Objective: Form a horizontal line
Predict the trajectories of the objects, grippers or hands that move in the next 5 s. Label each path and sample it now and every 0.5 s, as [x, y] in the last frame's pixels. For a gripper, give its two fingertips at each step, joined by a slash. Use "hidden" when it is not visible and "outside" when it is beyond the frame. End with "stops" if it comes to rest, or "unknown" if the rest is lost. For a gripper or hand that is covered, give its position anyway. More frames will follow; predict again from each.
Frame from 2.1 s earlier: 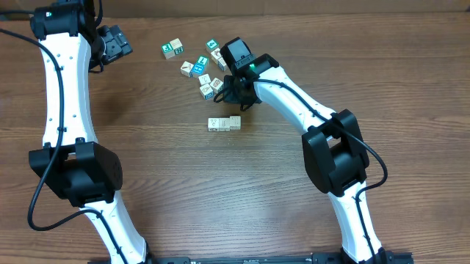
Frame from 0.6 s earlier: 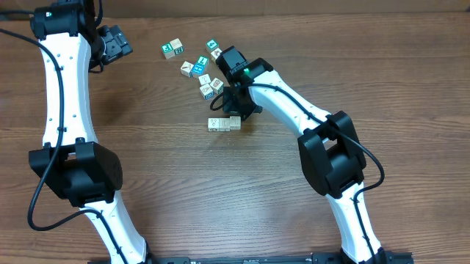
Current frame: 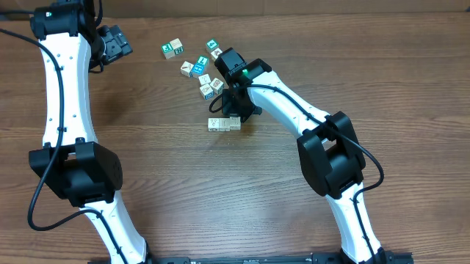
robot's right gripper: [237, 113]/[237, 113] [238, 114]/[238, 114] [237, 114]/[237, 114] [236, 113]/[236, 113] [244, 107]/[249, 107] [246, 103]/[278, 106] [241, 95]/[273, 99] [242, 97]/[274, 101] [242, 97]/[274, 101] [239, 99]/[270, 100] [221, 28]/[254, 23]

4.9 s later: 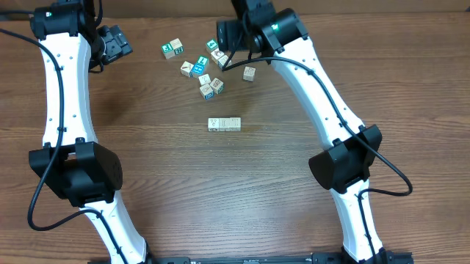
block with red Y: [224, 63] [224, 63] hidden hidden hidden hidden hidden hidden [256, 91] [260, 108] [261, 108]
robot's right gripper: [224, 37]/[256, 33] [217, 36]/[245, 27] [220, 73]/[241, 63] [222, 65]/[232, 60] [221, 63]/[231, 58] [222, 64]/[230, 60] [223, 58]/[230, 55] [237, 51]/[245, 48] [255, 90]/[263, 90] [257, 106]/[266, 106] [260, 102]/[268, 103]

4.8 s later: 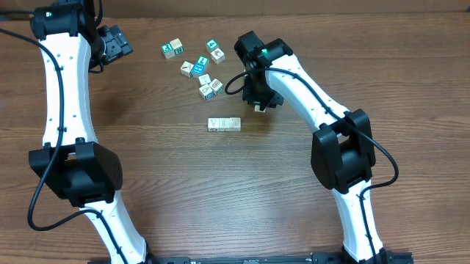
block with red Y: [260, 106] [262, 109] [263, 110] [264, 110] [264, 111] [264, 111] [264, 112] [265, 117] [266, 119] [264, 121] [258, 124]
robot's right gripper: [259, 103]/[267, 104] [261, 106]/[269, 107] [257, 113]/[281, 115] [257, 88]/[291, 93] [256, 90]/[289, 93] [260, 96]/[284, 98] [260, 104]/[276, 106] [262, 110]/[277, 111] [264, 115]/[275, 117] [261, 119]/[268, 121] [254, 122]/[262, 123]

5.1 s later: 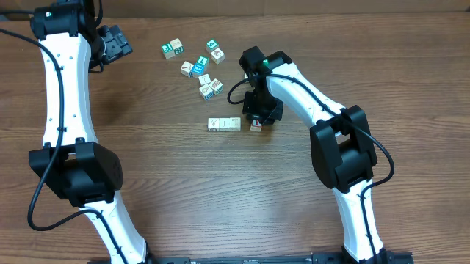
block with red Y: [256, 125] [255, 123] [254, 123] [254, 124] [252, 124] [249, 124] stops
robot's right gripper: [253, 122]/[262, 123] [247, 110]/[264, 113] [269, 106]/[276, 108] [269, 117]/[269, 117] [262, 121]/[262, 121] [259, 120]/[259, 120] stops

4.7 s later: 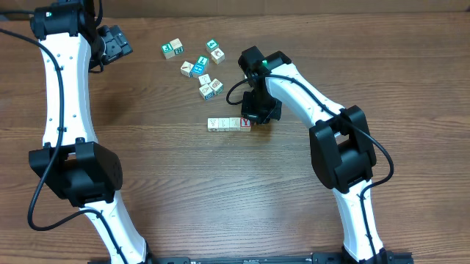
robot's right gripper: [255, 122]/[257, 123] [260, 118]/[262, 118] [256, 101]/[286, 105] [255, 99]/[286, 102] [253, 96]/[284, 99] [252, 96]/[284, 99] [253, 51]/[291, 57] [270, 39]/[316, 36] [277, 53]/[320, 40] [321, 94]/[365, 77] [333, 134]/[377, 116]

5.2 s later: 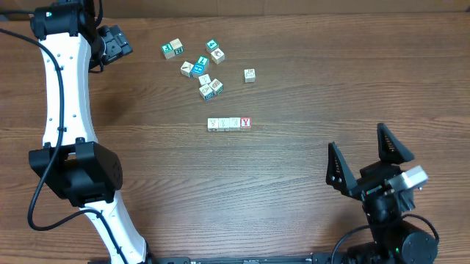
robot's left gripper: [88, 72]/[121, 53] [88, 72]/[121, 53] [88, 72]/[121, 53] [88, 72]/[121, 53] [88, 72]/[121, 53] [88, 72]/[121, 53] [87, 71]/[121, 52] [56, 54]/[96, 28] [72, 61]/[109, 38] [104, 74]/[137, 56] [116, 105]/[147, 91]
robot's right gripper: [335, 143]/[378, 125] [337, 150]/[380, 135] [322, 151]/[358, 141] [319, 153]/[355, 145] stops

